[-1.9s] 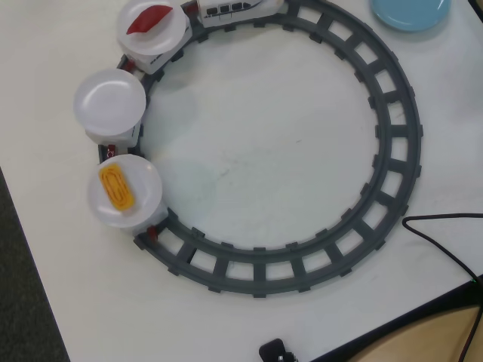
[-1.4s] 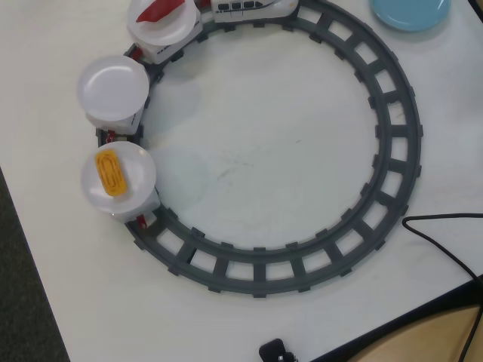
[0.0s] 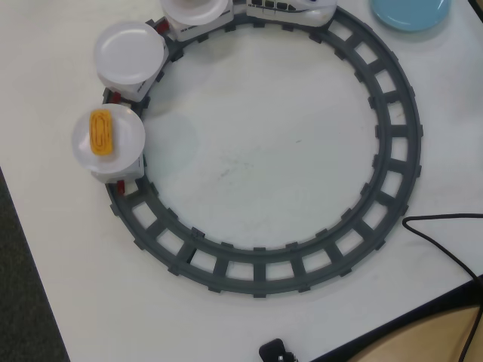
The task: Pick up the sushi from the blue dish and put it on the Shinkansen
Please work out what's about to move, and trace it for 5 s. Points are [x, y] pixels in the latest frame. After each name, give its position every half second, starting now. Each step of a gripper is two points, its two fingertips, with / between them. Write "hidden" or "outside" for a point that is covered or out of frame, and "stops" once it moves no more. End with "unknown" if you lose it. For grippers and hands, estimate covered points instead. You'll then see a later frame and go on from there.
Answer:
pink and white sushi: hidden hidden hidden hidden hidden hidden hidden hidden [425, 3] [408, 15] [432, 1]
white Shinkansen toy locomotive: [291, 3] [304, 6] [317, 11] [330, 17] [341, 23] [352, 29] [362, 36] [371, 43] [379, 52] [386, 62] [392, 75]
train car with white plate: [197, 2] [210, 0] [224, 0] [237, 0] [250, 0] [264, 0] [278, 0] [291, 0] [304, 0] [318, 2] [331, 7]
train car with white plate: [131, 58] [138, 47] [148, 36] [158, 26] [169, 17] [181, 9] [194, 4] [207, 1] [221, 0] [233, 0] [247, 0]
train car with white plate: [109, 142] [109, 128] [110, 113] [112, 100] [116, 88] [121, 74] [129, 61] [136, 50] [145, 39] [155, 28] [167, 19]
yellow egg sushi: [101, 132] [101, 117] [102, 102] [105, 87] [109, 73] [115, 59] [123, 46] [131, 34] [140, 23] [152, 12] [163, 4]
white robot gripper: outside outside outside outside outside outside [399, 2]/[432, 3] [398, 2]/[430, 2] outside [432, 0]/[442, 20] [443, 20]/[452, 35]

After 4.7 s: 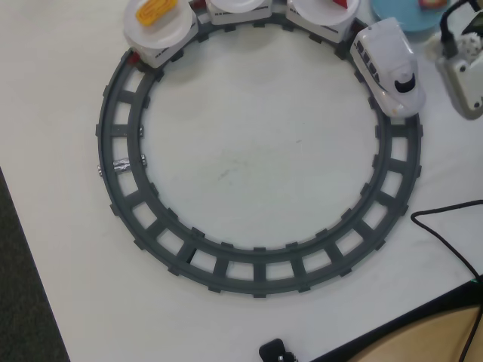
white Shinkansen toy locomotive: [389, 67] [395, 80] [399, 94] [403, 110] [405, 124] [406, 137] [405, 151] [402, 165] [398, 178] [392, 191] [384, 203]
train car with white plate: [324, 4] [336, 10] [349, 17] [360, 25] [370, 34] [380, 45] [389, 56] [396, 68] [402, 80] [407, 94] [410, 108]
train car with white plate: [239, 0] [253, 0] [266, 0] [281, 0] [295, 0] [308, 1] [320, 3] [333, 8] [345, 15] [357, 22] [368, 32]
train car with white plate: [160, 24] [171, 16] [183, 8] [197, 3] [210, 0] [223, 0] [237, 0] [250, 0] [263, 0] [276, 0] [290, 0]
red tuna sushi: [335, 0] [343, 2] [354, 8] [366, 17] [375, 26] [385, 36] [394, 48] [401, 61] [406, 74] [411, 87] [415, 103]
yellow egg sushi: [156, 8] [167, 1] [177, 0] hidden hidden hidden hidden hidden hidden hidden hidden
white robot gripper: [427, 45]/[438, 60] [454, 3]/[462, 19] [438, 0]/[449, 13] [425, 0]/[443, 9] [421, 0]/[439, 9] [419, 0]/[437, 10] [413, 6]/[430, 22] [417, 2]/[435, 16] [432, 0]/[445, 10] [441, 0]/[449, 9] [437, 0]/[446, 13]

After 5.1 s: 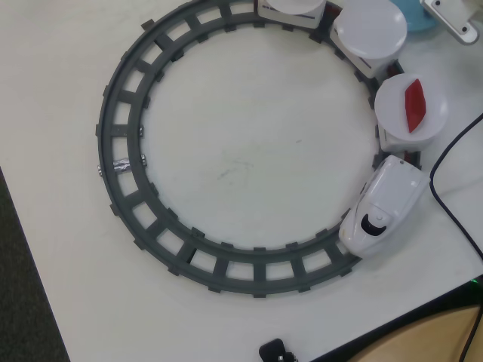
pink and white sushi: hidden hidden hidden hidden [463, 2] [464, 2] hidden [451, 19] hidden [455, 26] [471, 1]
white Shinkansen toy locomotive: [383, 206] [373, 218] [363, 229] [352, 239] [339, 247] [325, 254] [310, 260] [296, 264] [278, 266] [262, 269] [244, 268]
train car with white plate: [411, 112] [411, 126] [410, 139] [409, 153] [405, 168] [400, 181] [394, 194] [385, 207] [375, 219] [364, 230] [350, 241]
train car with white plate: [370, 34] [380, 44] [388, 55] [395, 66] [401, 79] [406, 93] [410, 106] [411, 119] [411, 134] [410, 149] [406, 164]
train car with white plate: [293, 0] [307, 0] [320, 3] [333, 8] [345, 14] [356, 22] [367, 31] [377, 41] [386, 51] [393, 63] [400, 76]
red tuna sushi: [415, 106] [416, 121] [415, 135] [413, 149] [409, 163] [404, 178] [397, 192] [389, 204] [378, 217] [368, 228] [354, 238]
yellow egg sushi: hidden hidden hidden [346, 0] [356, 3] [367, 11] [377, 20] [387, 31] [396, 44] [403, 56] [410, 70]
white robot gripper: [436, 0]/[445, 13] [436, 0]/[445, 12] [443, 0]/[453, 10] [454, 0]/[466, 7] [462, 0]/[474, 4] [459, 0]/[469, 8] [453, 4]/[463, 15] [447, 13]/[457, 26] [442, 13]/[453, 26] [451, 20]/[460, 34] [469, 0]/[479, 9]

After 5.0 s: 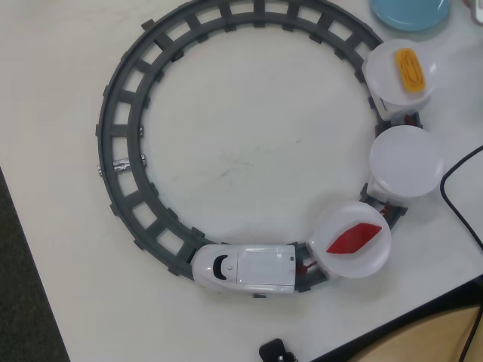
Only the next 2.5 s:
pink and white sushi: [471, 1] [400, 97] [410, 163] [404, 198] [389, 211] [373, 224]
white Shinkansen toy locomotive: [244, 268] [229, 268] [215, 263] [201, 257] [187, 250] [174, 242]
train car with white plate: [350, 241] [337, 249] [323, 255] [307, 260] [291, 264] [274, 268]
train car with white plate: [406, 164] [401, 177] [394, 191] [386, 203] [375, 215] [365, 228]
train car with white plate: [400, 76] [405, 90] [409, 103] [410, 117] [410, 132] [410, 146]
red tuna sushi: [354, 238] [340, 247] [325, 254] [309, 259] [292, 263] [275, 267]
yellow egg sushi: [410, 70] [415, 84] [418, 100] [419, 115] [419, 130] [419, 145]
white robot gripper: [469, 0]/[479, 9] [401, 87]/[408, 108] [402, 152]/[409, 174] [392, 180]/[408, 204] [375, 183]/[406, 211] [357, 186]/[404, 217]

